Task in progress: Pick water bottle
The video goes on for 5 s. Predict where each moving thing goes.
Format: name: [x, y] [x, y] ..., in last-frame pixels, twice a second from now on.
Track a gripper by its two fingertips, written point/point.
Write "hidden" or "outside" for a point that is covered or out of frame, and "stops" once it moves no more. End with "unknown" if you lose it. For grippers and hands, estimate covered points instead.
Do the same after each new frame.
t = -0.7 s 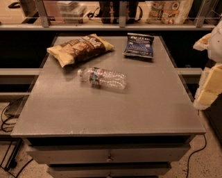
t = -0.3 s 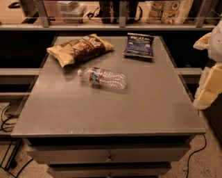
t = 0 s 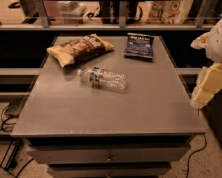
clear plastic water bottle: [103, 78] [103, 78] [103, 78] [103, 78] [103, 78] [103, 78] [103, 78] [103, 77] [102, 74] [102, 63] [108, 40]
robot gripper: [195, 105]/[193, 45] [178, 104]/[180, 50] [168, 103]/[172, 54] [160, 104]/[167, 56] [149, 103]/[158, 59] [131, 102]/[138, 60] [117, 102]/[123, 64] [109, 98]/[114, 68] [106, 90]/[112, 69] [110, 76]/[115, 57] [119, 54]/[124, 34]

